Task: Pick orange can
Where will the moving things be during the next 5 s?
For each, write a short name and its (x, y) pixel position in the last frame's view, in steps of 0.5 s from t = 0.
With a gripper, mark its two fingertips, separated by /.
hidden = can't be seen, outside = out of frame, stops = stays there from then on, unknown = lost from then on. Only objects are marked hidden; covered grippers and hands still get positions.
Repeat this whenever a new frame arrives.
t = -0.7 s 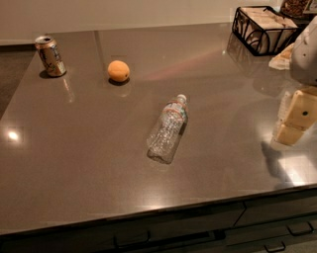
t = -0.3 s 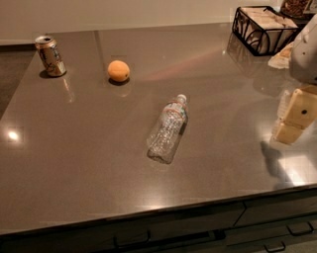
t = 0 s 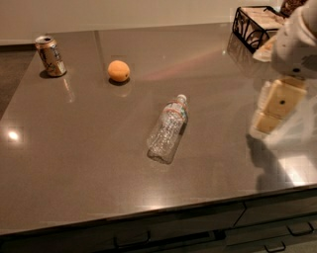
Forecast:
robot gripper: (257, 135)/(256, 56) (211, 115)/(217, 43) (167, 102)/(180, 38) (133, 102)/(151, 41) (102, 100)/(123, 43) (77, 94)/(100, 41) (64, 88)/(87, 39) (56, 83)/(79, 37) (50, 80)/(75, 38) (47, 76)/(72, 39) (43, 73)/(68, 39)

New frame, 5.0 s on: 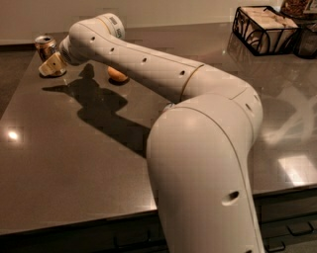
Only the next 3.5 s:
orange soda can: (51, 56) (51, 56) (50, 56) (48, 55) (47, 55) (40, 48) (30, 39) (24, 34)
robot gripper: (43, 73)/(68, 39) (39, 71)/(65, 39) (37, 67)/(60, 41) (36, 62)/(55, 44) (35, 58)/(50, 47) (26, 51)/(43, 40) (17, 43)/(33, 31) (11, 38)/(28, 25)

